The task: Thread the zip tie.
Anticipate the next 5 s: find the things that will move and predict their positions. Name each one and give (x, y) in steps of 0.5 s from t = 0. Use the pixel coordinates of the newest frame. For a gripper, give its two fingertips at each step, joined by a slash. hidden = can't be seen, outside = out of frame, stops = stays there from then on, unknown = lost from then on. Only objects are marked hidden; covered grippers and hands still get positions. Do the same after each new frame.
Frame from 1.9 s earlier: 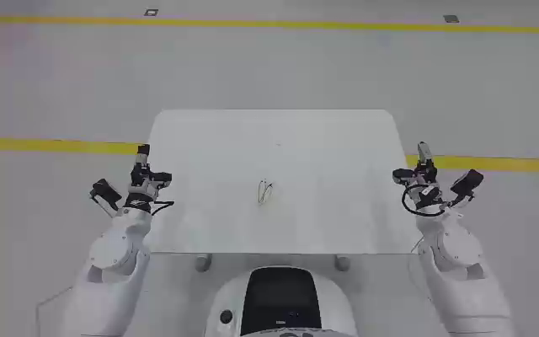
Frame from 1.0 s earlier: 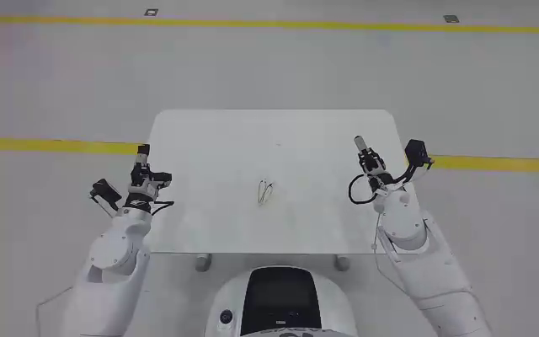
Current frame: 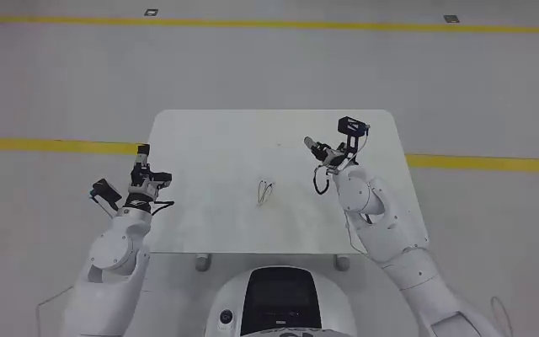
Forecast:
robot's right gripper: (303, 138)/(339, 149) (303, 138)/(339, 149) (277, 159)/(319, 153) (272, 166)/(314, 158) (252, 177)/(292, 160) (247, 182)/(287, 167) (246, 185)/(286, 169) (236, 188)/(277, 177) (236, 186)/(277, 177) stops

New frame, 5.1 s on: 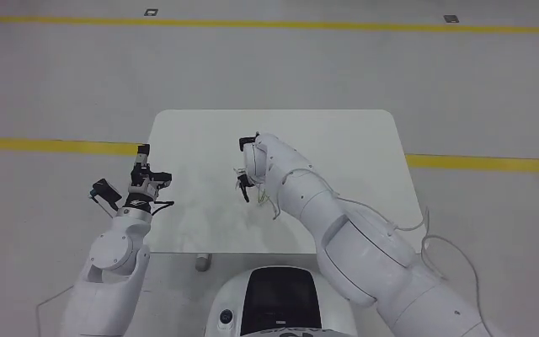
robot's right gripper: (236, 184)/(278, 180) (235, 184)/(276, 179) (244, 181)/(270, 178) (253, 185)/(264, 184) (259, 188)/(265, 187) (263, 190)/(268, 189) stops

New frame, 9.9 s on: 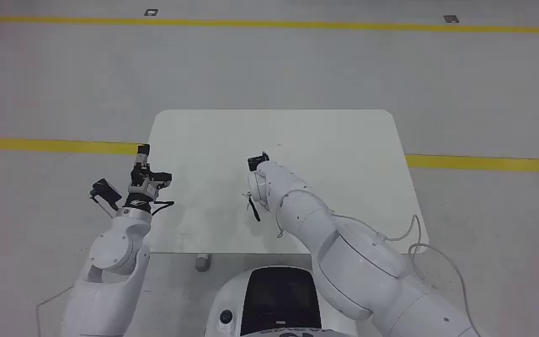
robot's right gripper: (270, 197)/(271, 196) (268, 191)/(268, 191) (265, 187)/(266, 187) (264, 186)/(264, 186) (263, 182)/(264, 182) (261, 177)/(262, 177) (258, 179)/(268, 178) (260, 181)/(268, 180) (261, 184)/(269, 183) stops

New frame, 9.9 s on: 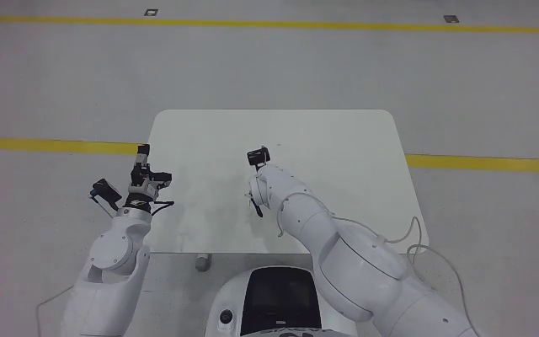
robot's right gripper: (271, 185)/(271, 185) (264, 188)/(280, 184) (266, 191)/(280, 187) (273, 190)/(273, 190) (272, 186)/(273, 186) (270, 180)/(271, 180) (268, 177)/(269, 177) (266, 175)/(266, 174) (268, 171)/(268, 171) (264, 167)/(264, 167) (263, 166)/(263, 166)

